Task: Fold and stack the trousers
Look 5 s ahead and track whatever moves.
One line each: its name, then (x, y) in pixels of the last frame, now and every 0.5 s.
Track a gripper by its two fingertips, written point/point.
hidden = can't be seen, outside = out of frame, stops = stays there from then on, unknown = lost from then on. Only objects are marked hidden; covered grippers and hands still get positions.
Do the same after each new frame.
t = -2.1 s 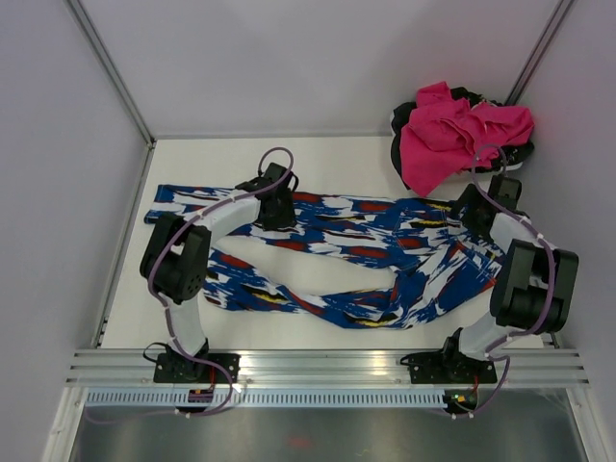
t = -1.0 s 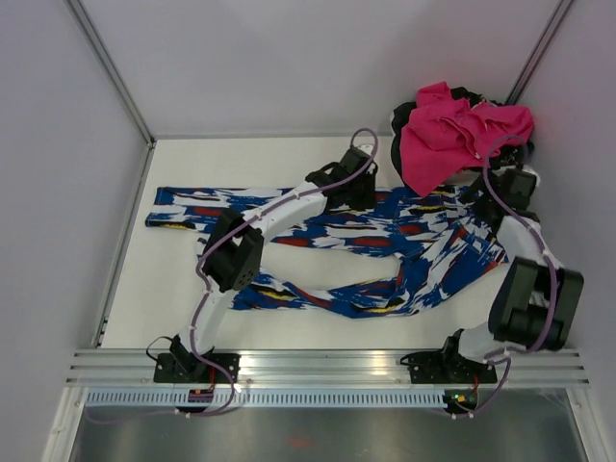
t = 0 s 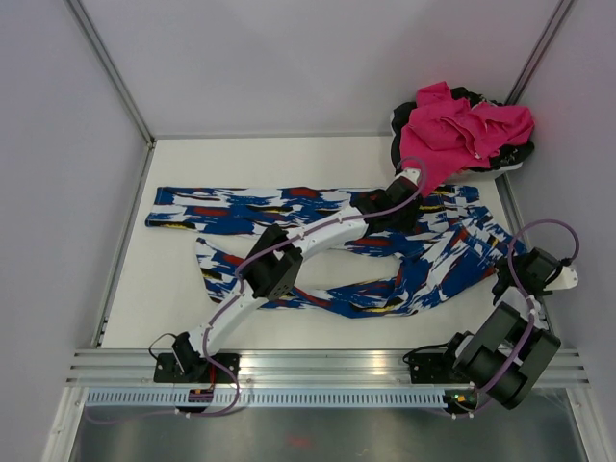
robot's left gripper: (406, 223)/(417, 226) (397, 229)/(403, 230) (398, 229)/(403, 230) (398, 229)/(403, 230) (398, 229)/(403, 230) (397, 230)/(403, 231) (393, 231)/(399, 232) (379, 235)/(384, 237) (372, 254)/(386, 261) (382, 305)/(396, 321) (382, 307)/(382, 307)
robot's right gripper: (504, 262)/(511, 282) (510, 250)/(510, 250) (508, 243)/(524, 273) (500, 256)/(513, 285) (499, 249)/(499, 249) (530, 241)/(530, 241) (494, 253)/(509, 284) (496, 267)/(507, 299) (508, 252)/(518, 278) (512, 216)/(516, 222) (502, 219)/(506, 224)

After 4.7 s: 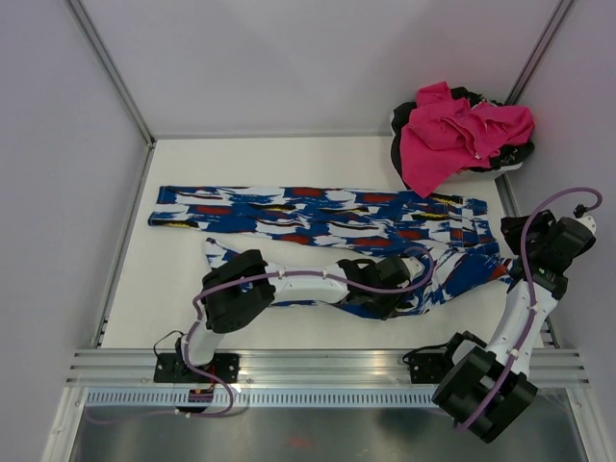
robot's left gripper: (383, 306)/(392, 315) (355, 302)/(355, 302) (310, 299)/(334, 316) (283, 273)/(313, 280) (229, 279)/(258, 271) (238, 268)/(238, 268) (215, 244)/(215, 243) (190, 264)/(218, 246) (212, 295)/(233, 277) (230, 269)/(230, 269) (216, 261)/(216, 261)
robot's right gripper: (504, 219)/(508, 225) (499, 219)/(503, 225) (487, 234)/(493, 241) (447, 254)/(447, 254) (455, 244)/(455, 244) (458, 243)/(458, 243) (460, 242)/(460, 242) stops

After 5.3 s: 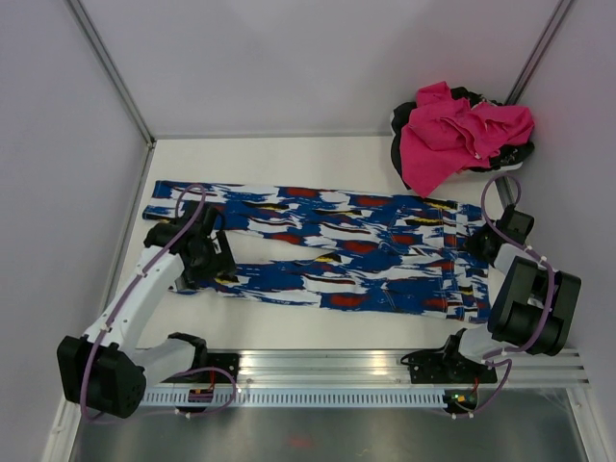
blue patterned trousers: (337, 252) (332, 252) (331, 252) (331, 252) (331, 252) (330, 252) (319, 252) (310, 252) (306, 253) (307, 251) (313, 250)
robot's left gripper: (196, 287)/(229, 275) (176, 277)/(199, 253) (170, 267)/(176, 257) (142, 272)/(142, 272) (143, 272)/(157, 245) (160, 296)/(173, 269) (148, 277)/(148, 277) (105, 276)/(117, 248) (186, 241)/(208, 222) (263, 268)/(287, 263) (310, 282)/(333, 286)
robot's right gripper: (463, 245)/(463, 245) (433, 192)/(458, 202) (324, 244)/(347, 232) (331, 259)/(359, 251) (357, 270)/(388, 271) (357, 274)/(387, 274) (363, 267)/(395, 270) (379, 266)/(410, 273) (392, 282)/(403, 283) (409, 276)/(409, 276) (407, 245)/(437, 254)

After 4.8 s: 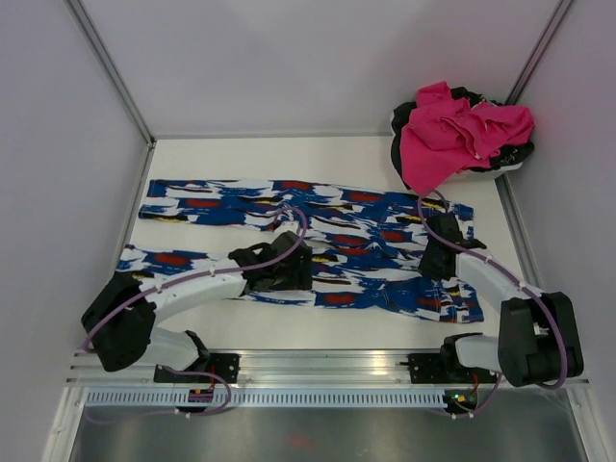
blue patterned trousers: (311, 250) (314, 250) (319, 250) (327, 251) (336, 251) (345, 252) (345, 252) (350, 251) (350, 251) (348, 248) (346, 247)
robot's left gripper: (286, 280)/(311, 281) (323, 288)/(323, 288) (356, 296)/(356, 296) (335, 283)/(339, 284) (260, 239)/(270, 236) (237, 282)/(242, 280) (231, 294)/(231, 294) (227, 272)/(227, 272) (211, 261)/(228, 244) (209, 303)/(227, 278) (218, 300)/(231, 280)
robot's right gripper: (424, 273)/(424, 273) (408, 219)/(439, 229) (411, 234)/(440, 246) (420, 243)/(448, 256) (445, 245)/(470, 264) (454, 239)/(478, 258) (377, 221)/(405, 225) (306, 249)/(332, 239) (298, 273)/(323, 262) (294, 255)/(320, 244) (291, 253)/(317, 243)

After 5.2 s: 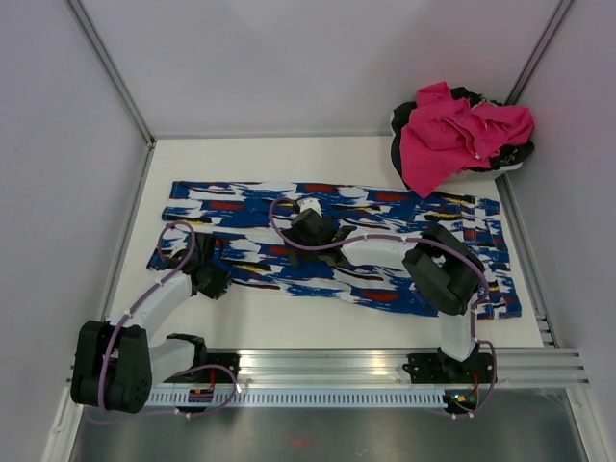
blue patterned trousers: (346, 247) (346, 247) (343, 250) (337, 253) (334, 255) (331, 258) (329, 258) (329, 258) (329, 259) stops
robot's left gripper: (224, 290)/(228, 283) (225, 285)/(225, 285) (217, 293)/(217, 293) (208, 302)/(208, 302) (198, 292)/(199, 290) (192, 281)/(214, 255) (201, 221)/(225, 201) (220, 198)/(224, 195) (212, 214)/(234, 199) (192, 233)/(212, 215) (195, 233)/(217, 216)
robot's right gripper: (293, 258)/(320, 248) (298, 252)/(326, 243) (309, 259)/(337, 250) (319, 267)/(348, 260) (345, 293)/(375, 289) (348, 300)/(378, 296) (327, 251)/(359, 249) (380, 193)/(409, 202) (401, 214)/(430, 225) (412, 234)/(440, 246) (425, 217)/(451, 230)

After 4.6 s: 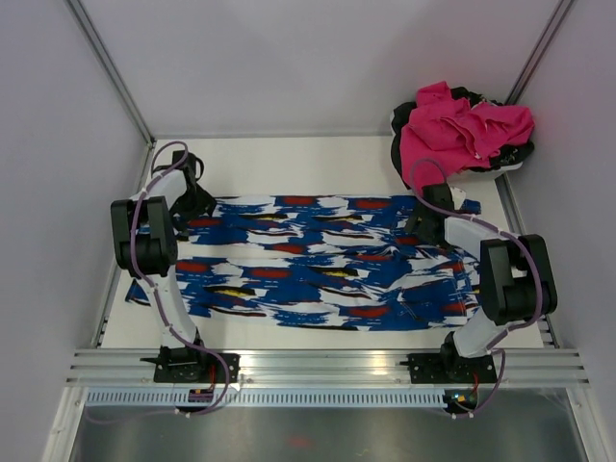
blue patterned trousers: (321, 264) (326, 260) stops
robot's left gripper: (188, 235)/(209, 217) (201, 230)/(224, 214) (305, 237)/(336, 239) (361, 280)/(390, 292) (359, 299)/(387, 312) (359, 314)/(387, 328) (356, 318)/(385, 330) (356, 317)/(384, 330) (366, 281)/(397, 295) (246, 232)/(275, 219) (222, 250)/(246, 232)
robot's right gripper: (414, 233)/(441, 245) (425, 217)/(451, 230) (434, 193)/(463, 207) (443, 179)/(474, 194) (432, 211)/(462, 224) (408, 228)/(434, 236) (409, 219)/(435, 226) (407, 213)/(434, 220) (433, 190)/(464, 200) (441, 222)/(460, 233) (397, 242)/(407, 244)

